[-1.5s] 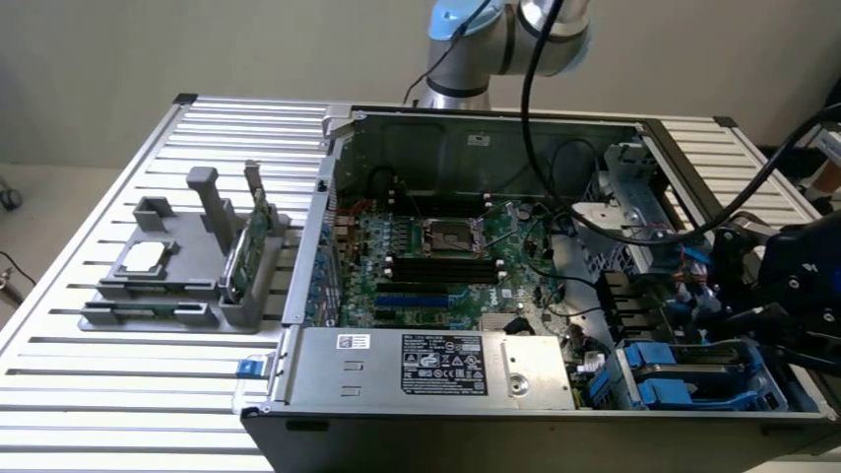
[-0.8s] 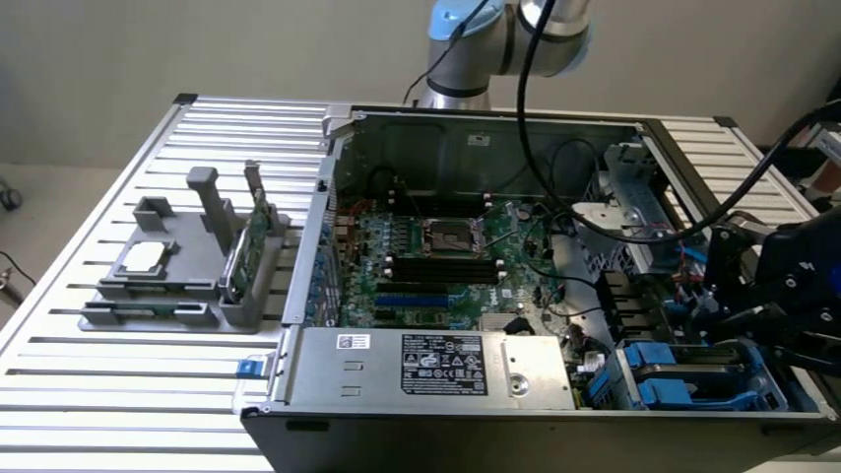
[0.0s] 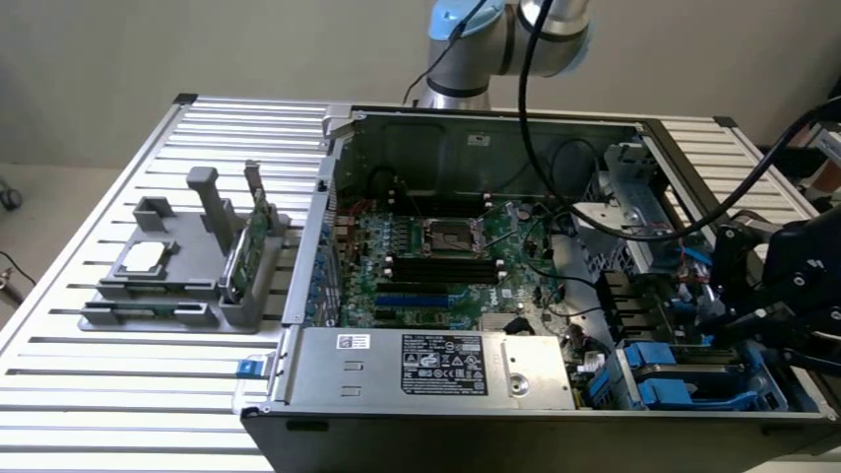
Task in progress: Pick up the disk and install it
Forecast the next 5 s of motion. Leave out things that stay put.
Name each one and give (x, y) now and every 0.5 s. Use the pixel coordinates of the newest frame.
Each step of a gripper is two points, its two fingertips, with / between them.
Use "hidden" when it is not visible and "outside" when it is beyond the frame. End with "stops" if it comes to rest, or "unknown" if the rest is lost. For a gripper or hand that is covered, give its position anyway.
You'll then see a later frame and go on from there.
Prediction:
gripper: (708, 341)/(700, 332) (711, 341)/(703, 332) (714, 341)/(706, 332) (717, 347)/(710, 338) (721, 353)/(713, 343) (723, 356)/(716, 346) (724, 364)/(717, 354) (719, 362)/(712, 352) (719, 360)/(712, 351) (722, 362)/(715, 353) (711, 362)/(703, 353)

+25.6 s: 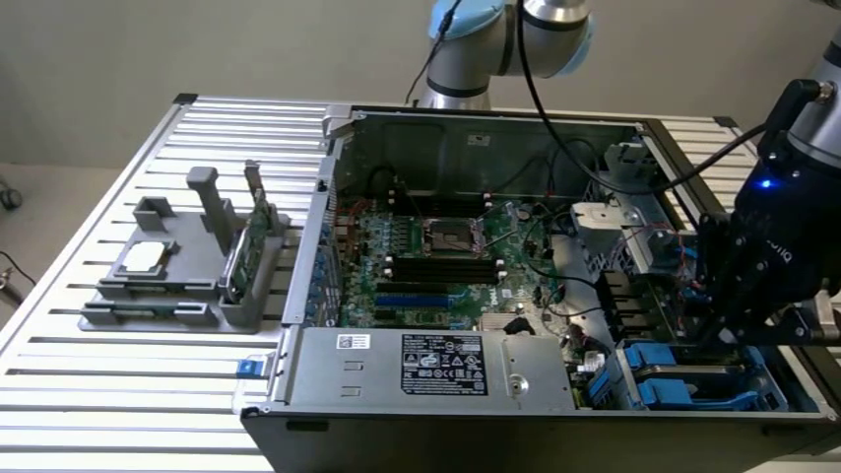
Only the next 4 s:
gripper: (701, 351)/(697, 344) (698, 352)/(695, 345) (699, 353)/(695, 347) (701, 354)/(697, 347) (701, 355)/(697, 349) (700, 358)/(697, 351) (701, 356)/(697, 349) (713, 351)/(705, 335) (724, 341)/(715, 325)

